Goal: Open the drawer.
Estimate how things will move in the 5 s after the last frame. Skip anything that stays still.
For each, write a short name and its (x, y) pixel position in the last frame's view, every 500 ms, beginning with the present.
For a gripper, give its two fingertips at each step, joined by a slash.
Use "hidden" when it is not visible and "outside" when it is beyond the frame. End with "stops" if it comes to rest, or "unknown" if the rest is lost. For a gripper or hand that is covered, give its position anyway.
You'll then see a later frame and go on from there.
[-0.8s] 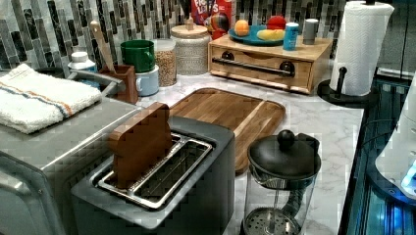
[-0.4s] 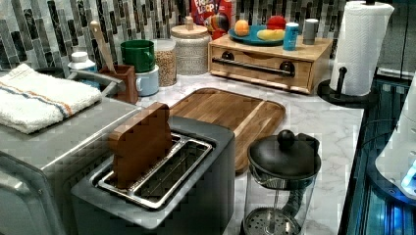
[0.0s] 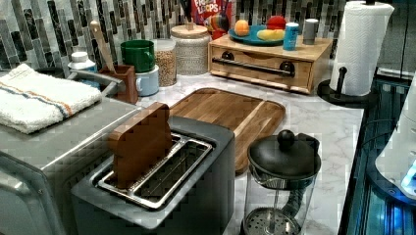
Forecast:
black robot gripper: (188, 19)/(213, 5) (195, 29)/(220, 18) (213, 41)/(234, 31) (221, 49)/(238, 37) (226, 45)/(240, 33) (227, 47)/(241, 36) (227, 57)/(241, 46) (227, 68)/(241, 57) (233, 82)/(246, 71) (232, 80)/(247, 69) (232, 79)/(247, 69)

